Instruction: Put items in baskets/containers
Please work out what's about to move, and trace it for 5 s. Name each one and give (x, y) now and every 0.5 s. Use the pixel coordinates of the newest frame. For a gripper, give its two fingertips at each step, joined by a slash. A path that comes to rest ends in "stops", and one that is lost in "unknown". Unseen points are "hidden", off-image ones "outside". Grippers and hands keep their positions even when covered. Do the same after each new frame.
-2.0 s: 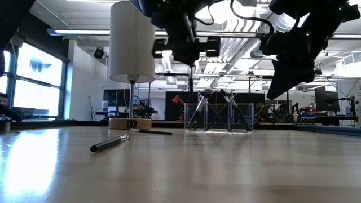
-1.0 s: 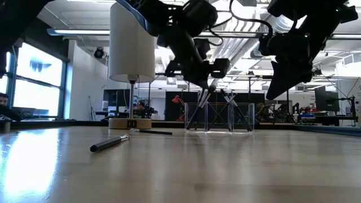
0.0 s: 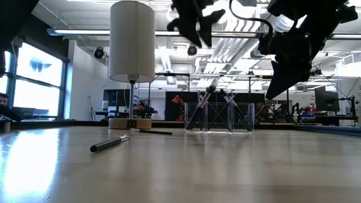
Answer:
robot's left gripper: (201, 49)/(209, 49) (210, 28)/(216, 23) (195, 41)/(195, 41) (123, 85)/(123, 85) (97, 95)/(97, 95) (136, 89)/(144, 81) (130, 96)/(143, 92) (122, 128)/(137, 127) (118, 133)/(131, 133) (115, 148)/(129, 148) (126, 149)/(127, 149)
robot's right gripper: (268, 99)/(269, 99) (276, 101)/(276, 101) (276, 100)/(276, 100) (264, 90)/(264, 90) (252, 85)/(252, 85) (258, 90)/(258, 90) (263, 93)/(263, 93) (269, 95)/(269, 95) stops

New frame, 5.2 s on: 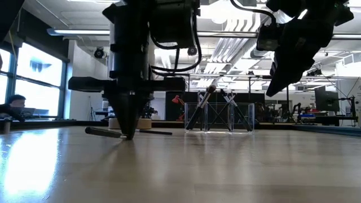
black and silver makeup brush: (108, 134) (157, 99) (209, 76) (228, 61) (229, 60) (229, 72) (229, 87) (224, 100) (221, 111) stops
robot's left gripper: (128, 143)/(129, 143) (164, 104)/(164, 104) (217, 58)/(217, 58) (234, 48)/(234, 48) (236, 33)/(236, 33) (237, 49)/(237, 49) (237, 66)/(237, 66) (230, 81)/(231, 81) (227, 70)/(230, 67) (217, 44)/(220, 39) (169, 79)/(169, 79)
robot's right gripper: (269, 95)/(269, 95) (277, 100)/(277, 100) (283, 104)/(283, 104) (284, 99)/(284, 99) (284, 98)/(284, 98) (281, 96)/(281, 96) (279, 95)/(279, 95) (277, 94)/(277, 94) (275, 93)/(275, 93) (275, 93)/(275, 93) (253, 75)/(253, 75)

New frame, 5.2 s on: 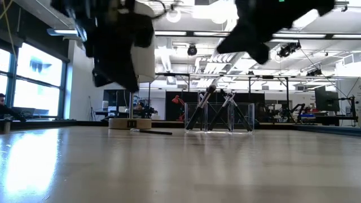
slim black makeup brush: (151, 132) (151, 132) (151, 132) (151, 132) (153, 121) (155, 108) (166, 93) (211, 75) (236, 73) (234, 84) (234, 102)
robot's left gripper: (137, 92)/(137, 91) (59, 93)/(59, 93) (36, 100)/(36, 100) (36, 102)/(36, 102) (34, 102)/(34, 102) (36, 102)/(36, 102) (37, 102)/(37, 102) (51, 94)/(51, 94) (103, 67)/(103, 67) (112, 54)/(112, 54) (111, 54)/(111, 54)
robot's right gripper: (219, 51)/(219, 51) (149, 75)/(150, 75) (130, 113)/(135, 114) (129, 124)/(136, 124) (132, 131)/(133, 131) (131, 119)/(131, 119) (146, 97)/(146, 97) (194, 70)/(195, 71) (223, 44)/(223, 44) (222, 64)/(222, 64) (219, 72)/(220, 73)

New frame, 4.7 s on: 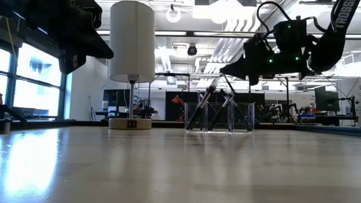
slim black makeup brush: (232, 90) (235, 110) stops
robot's left gripper: (112, 53)/(112, 53) (110, 54)/(110, 54) (109, 55)/(109, 55) (119, 60)/(119, 60) (128, 58)/(128, 58) (105, 46)/(105, 46) (80, 29)/(80, 29) (90, 45)/(90, 45) (89, 50)/(89, 50) stops
robot's right gripper: (220, 70)/(220, 70) (219, 75)/(221, 77) (227, 50)/(227, 53) (243, 48)/(242, 49) (240, 46)/(240, 46) (234, 43)/(234, 43) (229, 41)/(229, 41) (229, 43)/(229, 43) (231, 47)/(231, 47) (263, 46)/(263, 46) (288, 49)/(288, 49)

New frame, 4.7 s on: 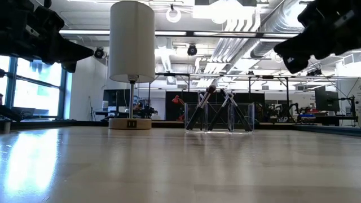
robot's right gripper: (275, 47)/(275, 47) (302, 54)/(302, 54) (298, 66)/(298, 66) (295, 67)/(295, 67) stops

